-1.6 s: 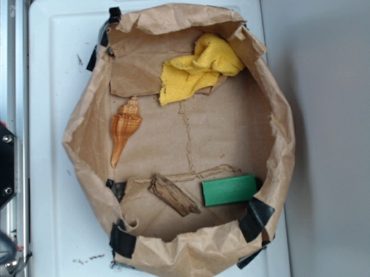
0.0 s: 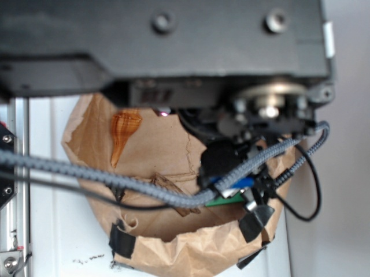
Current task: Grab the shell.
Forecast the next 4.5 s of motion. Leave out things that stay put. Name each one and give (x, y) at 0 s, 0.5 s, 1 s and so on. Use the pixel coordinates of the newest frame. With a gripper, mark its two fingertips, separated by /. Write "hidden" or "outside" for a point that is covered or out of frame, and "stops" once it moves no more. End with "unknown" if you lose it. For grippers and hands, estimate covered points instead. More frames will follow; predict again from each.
robot's right gripper: (174, 118)/(222, 179) (183, 124)/(229, 176) (170, 111)/(211, 153) (161, 81)/(202, 119) (136, 83)/(175, 124) (127, 86)/(163, 129) (124, 88)/(156, 130) (122, 103)/(148, 147) (126, 121)/(147, 159) (126, 119)/(147, 151)

